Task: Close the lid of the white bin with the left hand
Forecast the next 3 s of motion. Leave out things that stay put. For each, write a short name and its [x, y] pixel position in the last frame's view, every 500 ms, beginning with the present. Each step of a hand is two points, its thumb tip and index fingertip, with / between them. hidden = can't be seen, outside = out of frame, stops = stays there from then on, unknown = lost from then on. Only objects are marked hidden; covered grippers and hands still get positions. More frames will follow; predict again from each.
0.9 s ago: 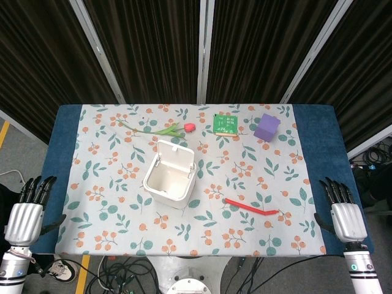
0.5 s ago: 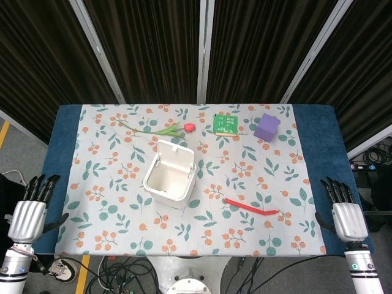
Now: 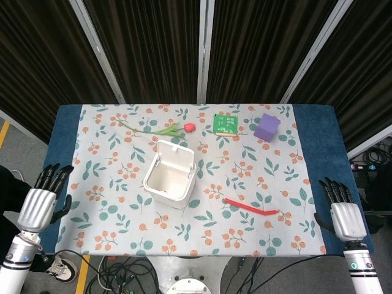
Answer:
white bin lid: [175, 156] [175, 156] [175, 156] [175, 158] [173, 165] [171, 172] [171, 175]
left robot hand: [69, 195]/[73, 167] [112, 173]/[128, 149] [150, 158]/[174, 140] [163, 159]/[188, 142] [155, 168]/[181, 153] [149, 183]/[174, 169] [148, 192]/[173, 177]

